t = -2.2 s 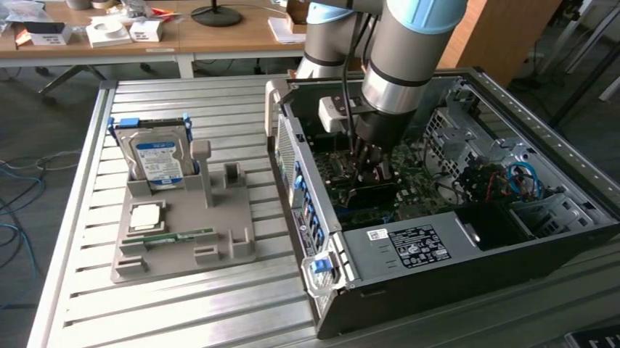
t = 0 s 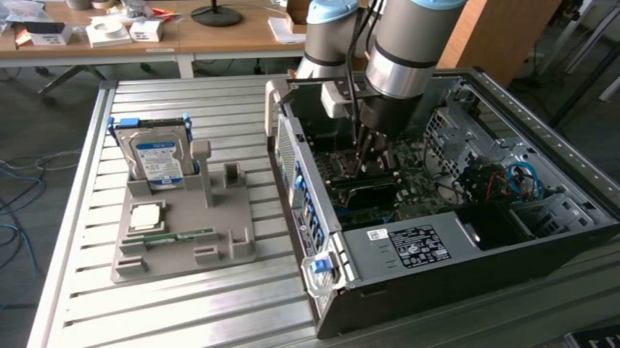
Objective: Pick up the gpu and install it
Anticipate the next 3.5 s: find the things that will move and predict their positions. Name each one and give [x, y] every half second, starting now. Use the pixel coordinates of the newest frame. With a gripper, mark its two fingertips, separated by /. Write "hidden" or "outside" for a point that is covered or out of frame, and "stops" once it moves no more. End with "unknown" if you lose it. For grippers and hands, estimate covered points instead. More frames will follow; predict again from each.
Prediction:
gripper: [362, 175]/[362, 175] [363, 172]/[363, 172] [365, 166]/[365, 167] [366, 161]/[367, 161] [369, 155]/[369, 155] [370, 150]/[370, 151] stops

